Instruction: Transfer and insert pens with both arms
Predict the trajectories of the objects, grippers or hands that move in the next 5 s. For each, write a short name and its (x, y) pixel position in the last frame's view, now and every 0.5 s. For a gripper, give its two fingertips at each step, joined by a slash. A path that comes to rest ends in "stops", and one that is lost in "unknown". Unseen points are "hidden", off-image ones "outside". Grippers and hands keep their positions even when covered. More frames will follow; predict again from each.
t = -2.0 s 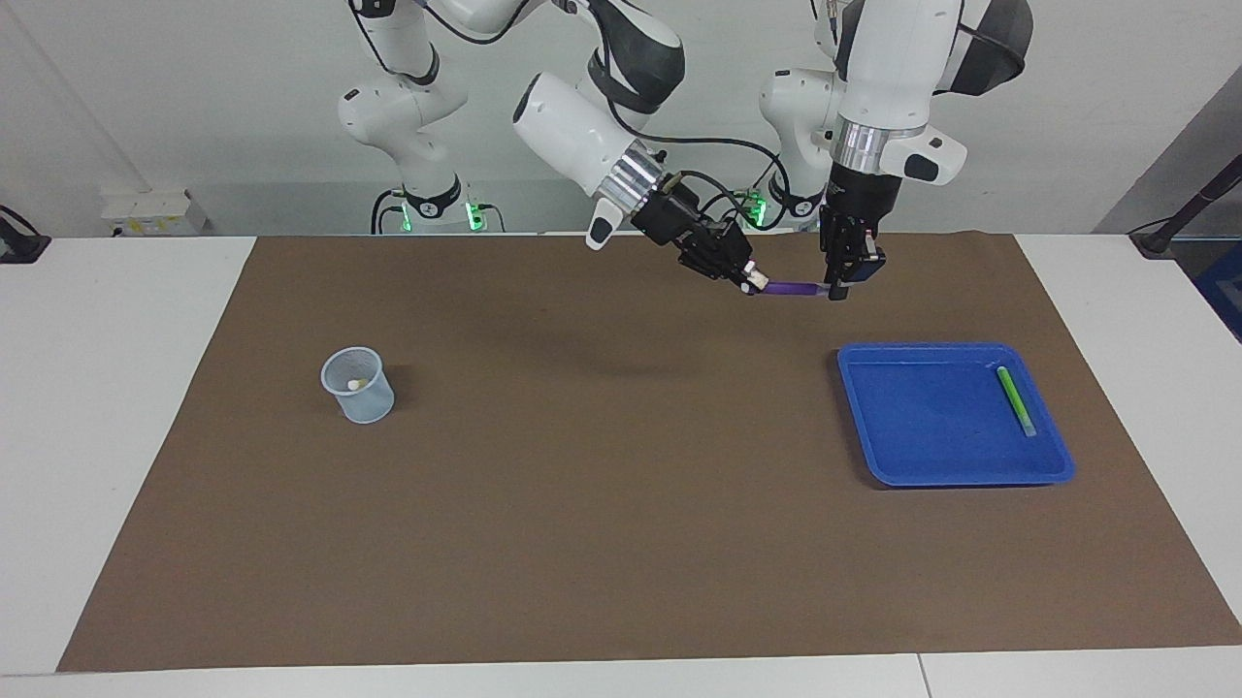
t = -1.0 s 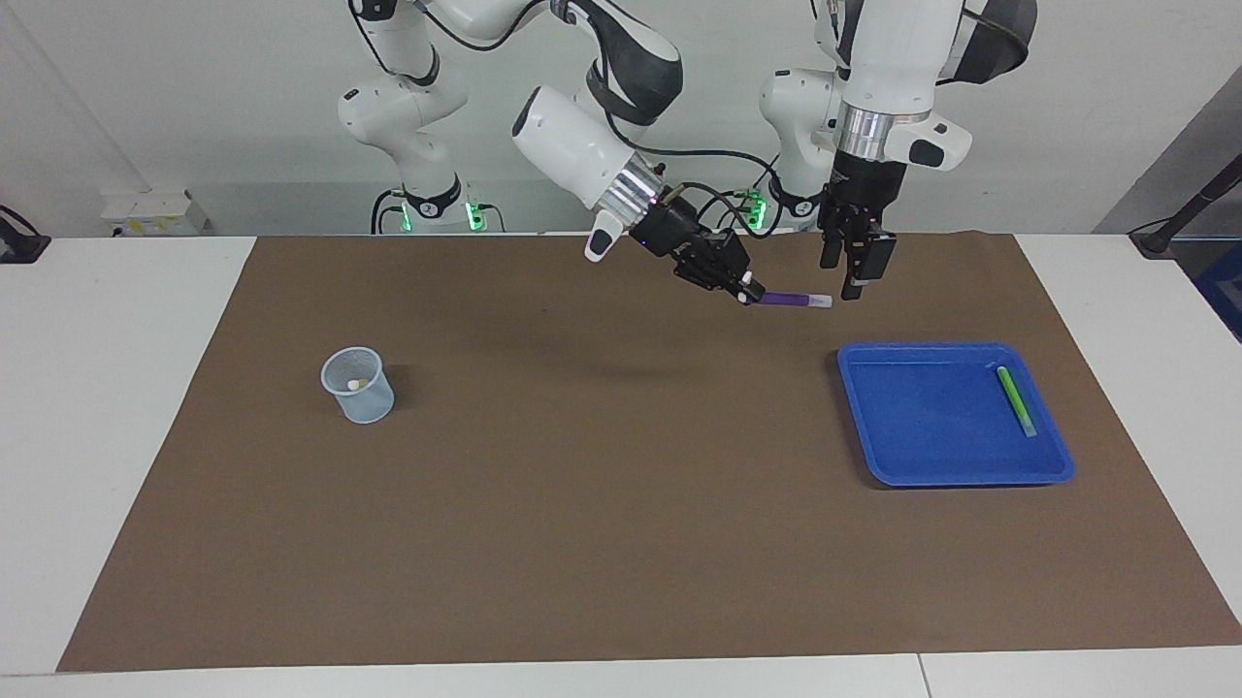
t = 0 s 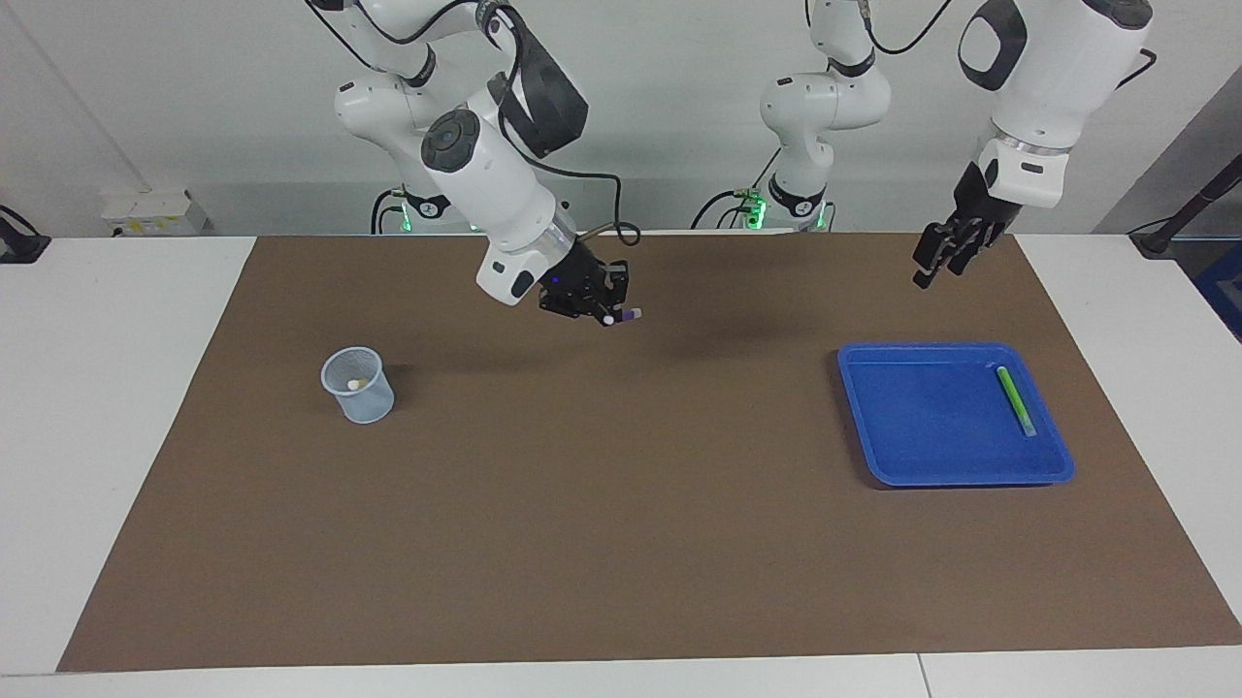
purple pen: (623, 316) (507, 303) (397, 315) (363, 347) (360, 369) (362, 386) stops
robot's left gripper: (923, 284)/(955, 271) (951, 292)/(988, 286) (971, 330)/(1008, 327) (977, 359)/(1009, 357) (988, 385)/(1020, 384) (1000, 412)/(1032, 413) (1015, 423)/(1048, 424) (1019, 429)/(1052, 429) (1016, 437)/(1051, 436) stops
robot's right gripper: (607, 321)/(618, 318) (504, 316)/(516, 312) (390, 312)/(401, 306) (357, 357)/(368, 350) (367, 366)/(377, 360) (354, 369)/(376, 355) (367, 362)/(416, 329) (473, 341)/(524, 312) (543, 318)/(592, 296) (607, 300)/(653, 284) (628, 291)/(669, 280)

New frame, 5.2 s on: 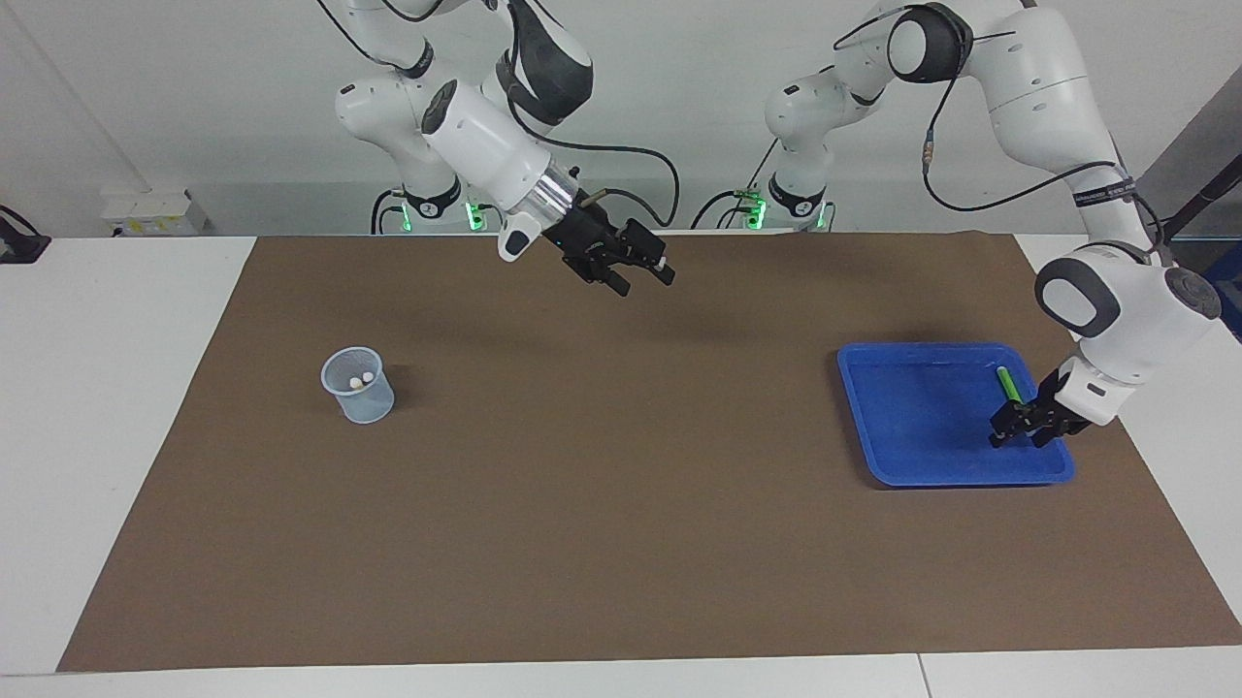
green pen: (1015, 399) (1015, 399) (1015, 399) (1012, 398) (1010, 397) (1007, 397) (1002, 400) (1001, 403) (997, 380) (983, 350) (936, 327)
robot's left gripper: (998, 444)/(1038, 443) (1004, 442)/(1042, 440) (1010, 436)/(1048, 435) (993, 429)/(1030, 428) (999, 424)/(1025, 423) (1013, 426)/(1023, 425) (1013, 427)/(1022, 427) (1013, 435)/(1021, 434) (1024, 411)/(1030, 408) (1017, 376)/(1021, 370) (988, 343)/(987, 335)

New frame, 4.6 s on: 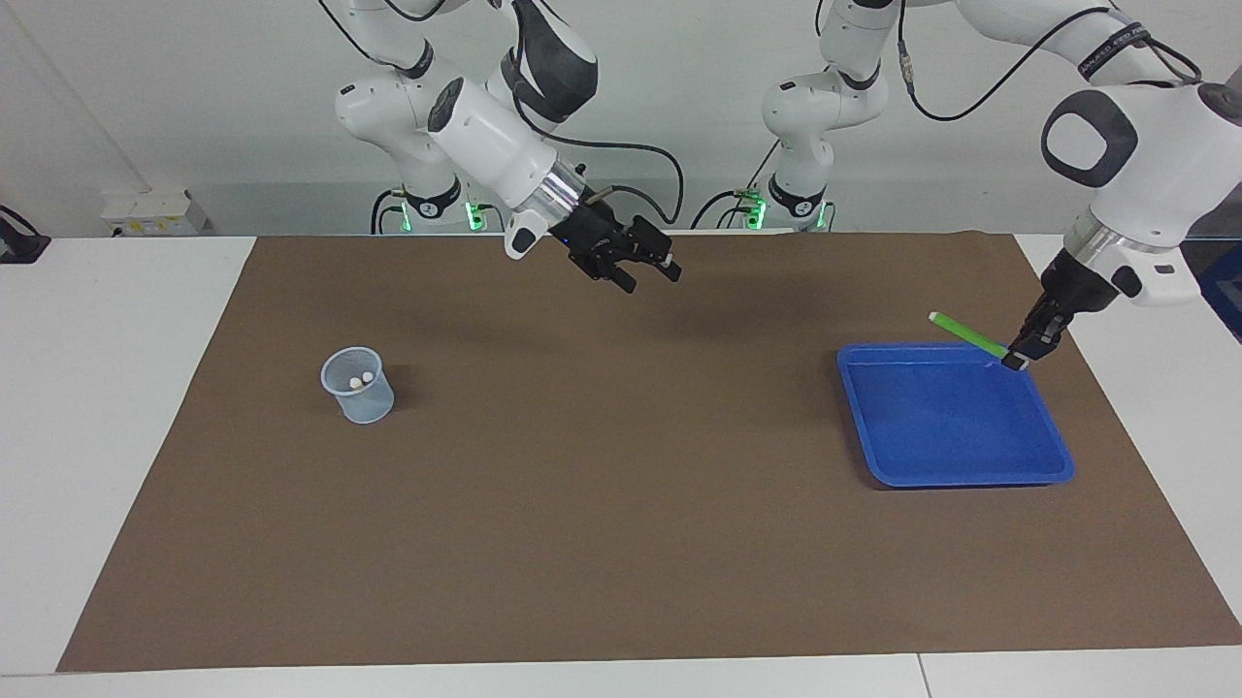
green pen: (978, 341) (918, 321) (851, 318) (812, 306) (799, 295) (790, 286) stops
robot's left gripper: (1014, 365)/(1016, 359) (967, 338)/(964, 330) (894, 331)/(890, 323) (846, 313)/(843, 304) (831, 299)/(827, 291) (831, 296)/(827, 288) (831, 293)/(828, 286) (831, 293)/(827, 285) (831, 293)/(828, 285) (831, 293)/(827, 285) (837, 296)/(827, 275)
robot's right gripper: (636, 288)/(677, 277) (640, 286)/(679, 275) (645, 287)/(678, 278) (667, 284)/(698, 272) (706, 290)/(736, 282) (737, 288)/(769, 279) (753, 282)/(781, 273) (760, 286)/(777, 281) stops

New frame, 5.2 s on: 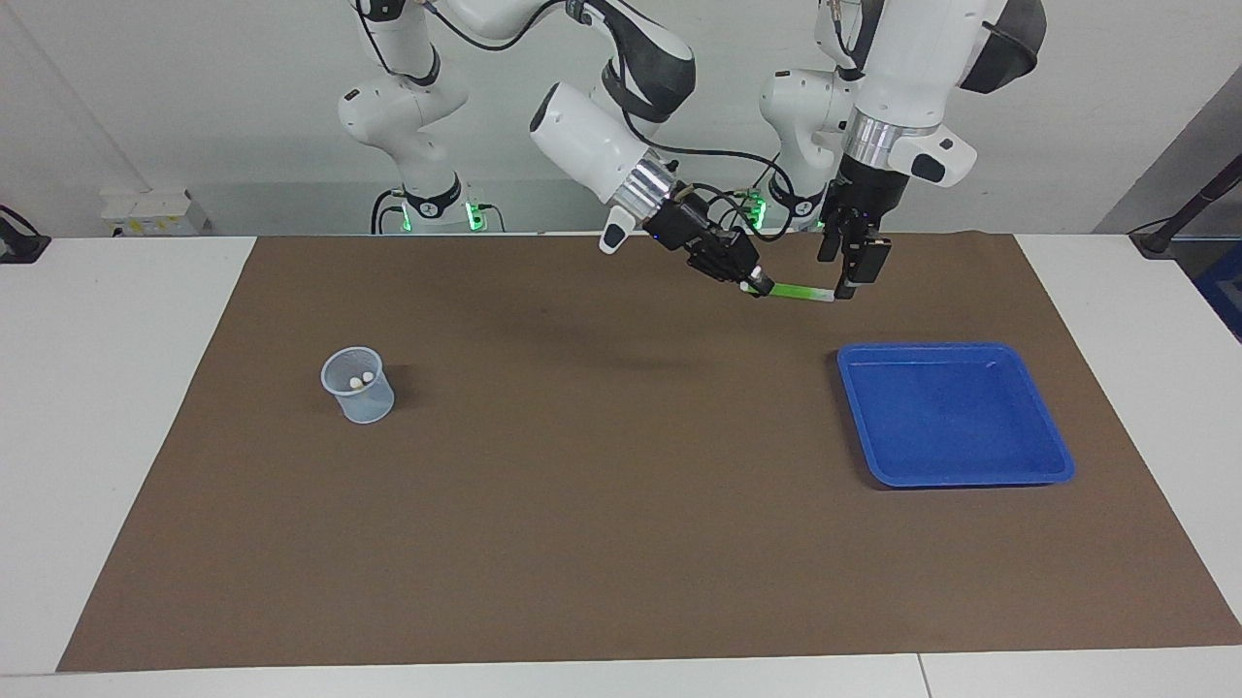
green pen: (788, 291) (741, 309) (654, 320) (562, 321) (453, 302) (367, 316) (336, 353) (352, 361) (362, 372) (365, 390) (365, 390)
robot's left gripper: (844, 296)/(827, 262) (872, 300)/(869, 268) (937, 292)/(964, 271) (951, 279)/(998, 266) (958, 278)/(1007, 264) (951, 277)/(1002, 264) (953, 256)/(1010, 244) (938, 263)/(996, 252) (940, 264)/(998, 254) stops
robot's right gripper: (763, 292)/(770, 290) (730, 314)/(739, 311) (646, 323)/(656, 320) (557, 334)/(568, 330) (457, 311)/(468, 305) (377, 315)/(386, 307) (339, 357)/(348, 349) (352, 358)/(362, 351) (356, 366)/(374, 352) (334, 350)/(382, 314) (328, 341)/(381, 307)

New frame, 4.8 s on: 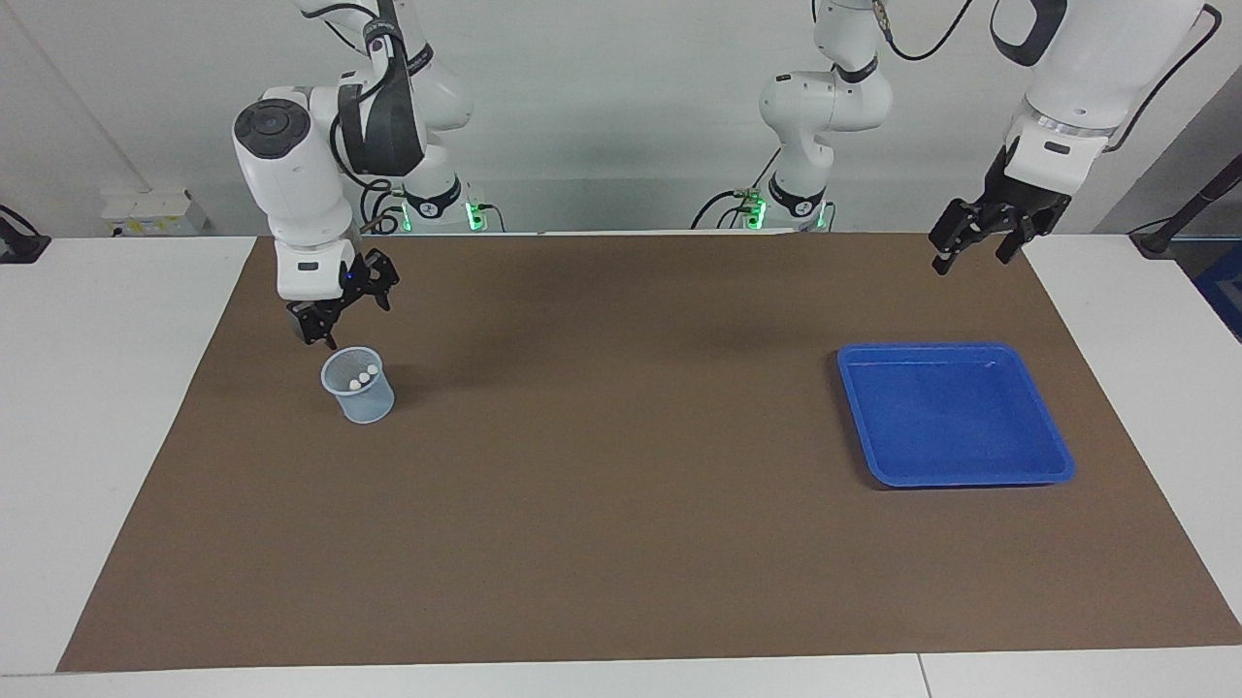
robot's right gripper: (333, 345)/(382, 310) (329, 310)/(386, 282) (350, 273)/(410, 250) (346, 272)/(407, 254) (328, 287)/(392, 270) (318, 296)/(384, 280) stops

